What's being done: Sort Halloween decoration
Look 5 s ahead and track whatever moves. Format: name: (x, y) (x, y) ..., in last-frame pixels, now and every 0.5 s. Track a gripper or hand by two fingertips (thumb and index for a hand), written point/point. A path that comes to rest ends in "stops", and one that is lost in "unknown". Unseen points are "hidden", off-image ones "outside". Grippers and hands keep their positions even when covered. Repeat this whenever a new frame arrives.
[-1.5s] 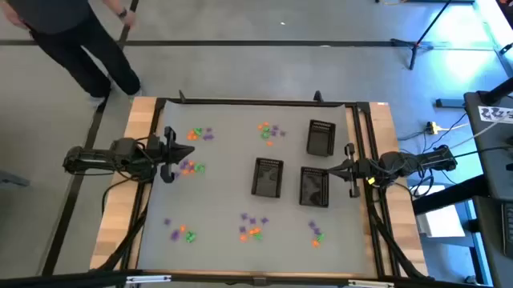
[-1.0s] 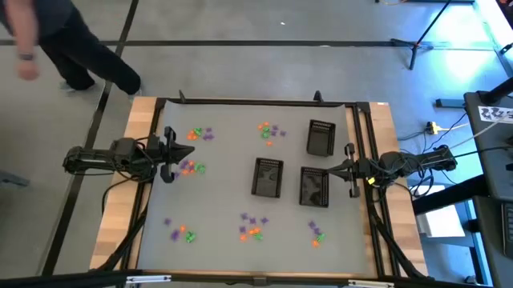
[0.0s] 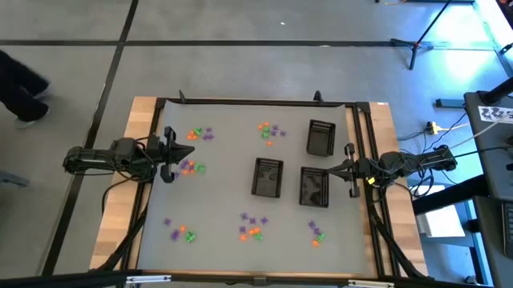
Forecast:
robot's right gripper: (326, 172)/(326, 172) (326, 172)/(326, 172) (326, 172)/(326, 172) (326, 172)/(326, 172) (328, 170)/(328, 169) (330, 168)/(330, 168) (332, 168)/(332, 167) (328, 151)/(328, 150) (319, 150)/(319, 149) (301, 156)/(301, 156) (288, 141)/(288, 141)

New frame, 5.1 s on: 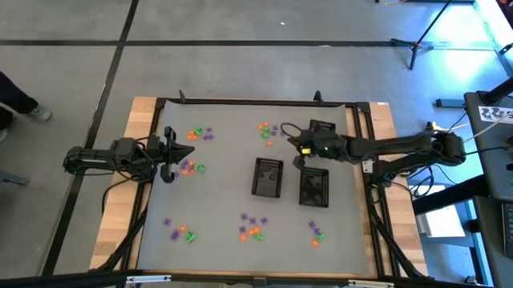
purple toy spider: (283, 134) (283, 134) (283, 134) (283, 134) (283, 134) (283, 134) (283, 134) (283, 134) (283, 132) (287, 129) (302, 127)
hand on the right: outside outside outside outside outside outside (9, 47)/(15, 44) (35, 47)/(43, 46) (71, 58)/(78, 59) (67, 76)/(75, 79) (37, 94)/(46, 96)
robot's right gripper: (287, 140)/(288, 139) (285, 130)/(289, 125) (281, 127)/(287, 120) (287, 121)/(293, 116) (287, 126)/(292, 120) (286, 132)/(290, 126) (283, 136)/(288, 130) (285, 133)/(287, 131) (286, 129)/(286, 129) (282, 128)/(282, 128) (313, 123)/(313, 123)

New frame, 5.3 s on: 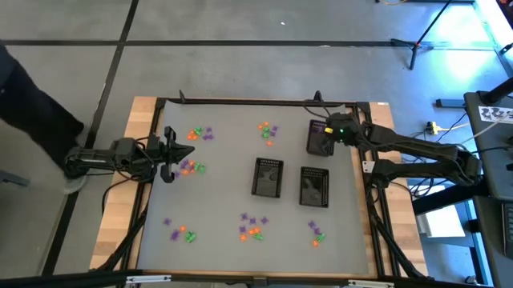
hand on the left: outside outside outside outside outside (5, 168)/(2, 174) (9, 112)/(5, 123) outside outside outside (73, 14)/(70, 23)
robot's right gripper: (323, 129)/(323, 128) (316, 125)/(320, 122) (290, 124)/(294, 119) (277, 126)/(281, 121) (274, 129)/(277, 124) (275, 129)/(277, 127) (277, 131)/(278, 130) (293, 132)/(293, 132) (312, 131)/(313, 131) (312, 129)/(316, 125) (291, 130)/(295, 125)

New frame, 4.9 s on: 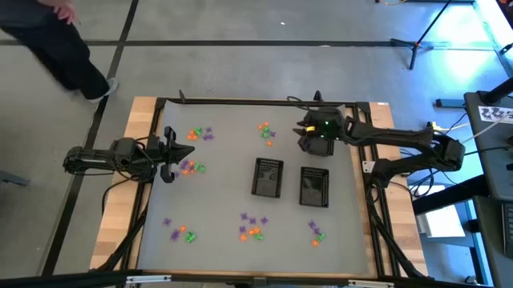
green Halloween toy: (265, 135) (265, 135) (265, 135) (265, 135) (265, 135) (269, 136) (267, 153) (265, 171) (267, 180) (270, 186) (272, 189)
hand on the left: (73, 14)/(70, 23) outside outside outside outside (321, 6)/(316, 12) (392, 24)/(386, 32) (464, 42)/(457, 52) outside outside outside
robot's right gripper: (293, 130)/(297, 124) (278, 130)/(281, 124) (269, 134)/(271, 128) (264, 139)/(267, 134) (268, 138)/(268, 137) (272, 140)/(272, 140) (272, 172)/(272, 172) (271, 179)/(270, 178) (268, 177)/(267, 172) (267, 160)/(268, 152) (266, 150)/(266, 142)

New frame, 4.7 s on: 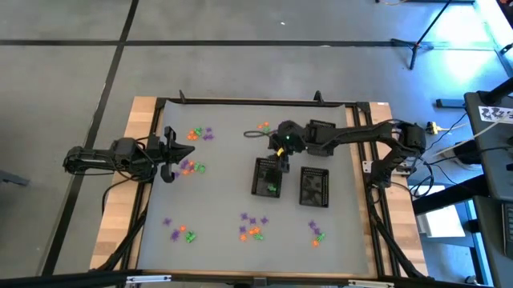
robot's left gripper: (194, 149)/(194, 149) (194, 149)/(194, 149) (194, 149)/(194, 149) (194, 148)/(194, 148) (193, 147)/(193, 147) (182, 142)/(182, 142) (197, 144)/(197, 144) (209, 133)/(209, 133) (200, 136)/(200, 136) stops
robot's right gripper: (268, 157)/(268, 149) (265, 149)/(265, 141) (270, 140)/(270, 131) (271, 139)/(271, 130) (272, 148)/(272, 140) (272, 153)/(271, 144) (271, 151)/(270, 142) (272, 153)/(272, 144) stops

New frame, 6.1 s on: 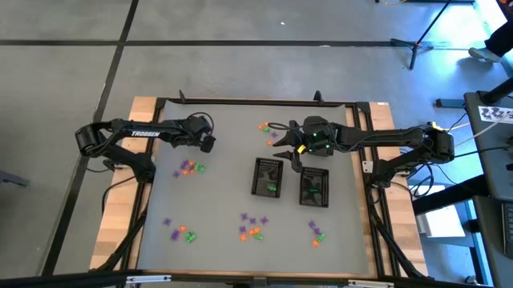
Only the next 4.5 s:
robot's left gripper: (197, 137)/(197, 137) (197, 135)/(197, 135) (200, 132)/(200, 132) (202, 130)/(202, 130) (202, 127)/(205, 131) (197, 124)/(202, 129) (196, 141)/(201, 145) (189, 133)/(195, 137) (180, 135)/(186, 137) (182, 136)/(188, 138)

